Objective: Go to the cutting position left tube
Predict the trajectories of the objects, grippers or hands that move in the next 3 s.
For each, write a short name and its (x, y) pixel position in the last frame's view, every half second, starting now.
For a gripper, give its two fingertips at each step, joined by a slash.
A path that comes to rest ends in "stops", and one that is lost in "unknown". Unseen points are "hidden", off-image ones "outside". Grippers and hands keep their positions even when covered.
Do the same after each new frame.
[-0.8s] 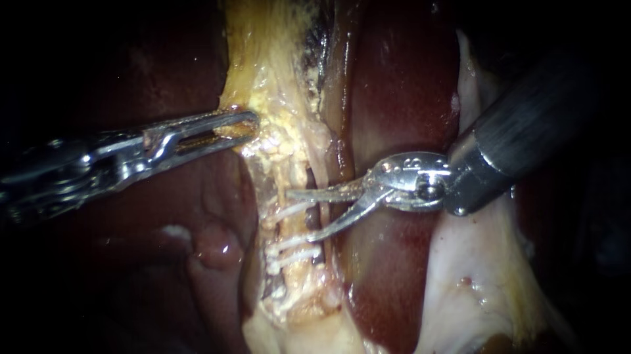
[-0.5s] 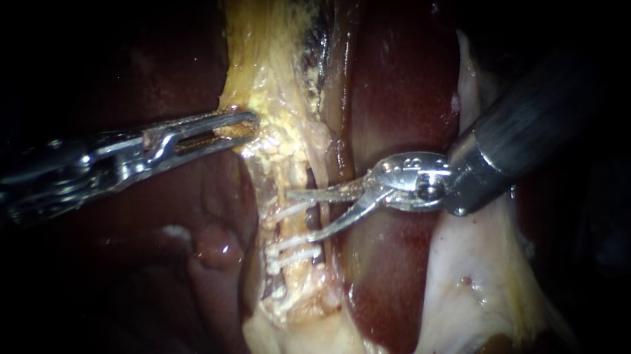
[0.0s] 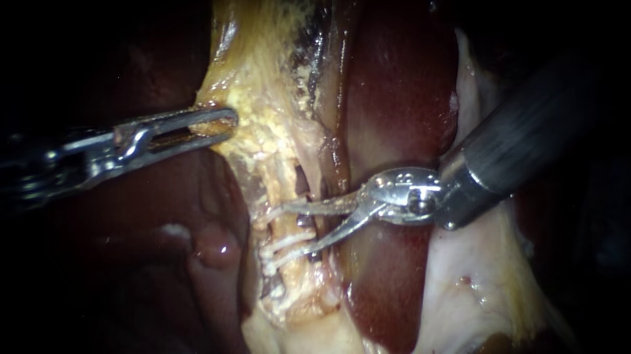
yellow gallbladder with clipped duct: (277, 128) (269, 126) (264, 125) (263, 125) (260, 122) stops
left gripper: (236, 113)/(234, 131) (218, 108)/(215, 128) (209, 105)/(206, 127) (207, 104)/(204, 126) (202, 99)/(198, 121) (200, 97)/(196, 120) (199, 94)/(196, 117)
right gripper: (281, 206)/(297, 253) (283, 207)/(299, 250) (278, 213)/(290, 252) (268, 218)/(271, 258) (257, 221)/(261, 261) (225, 227)/(245, 267) (207, 226)/(230, 261)

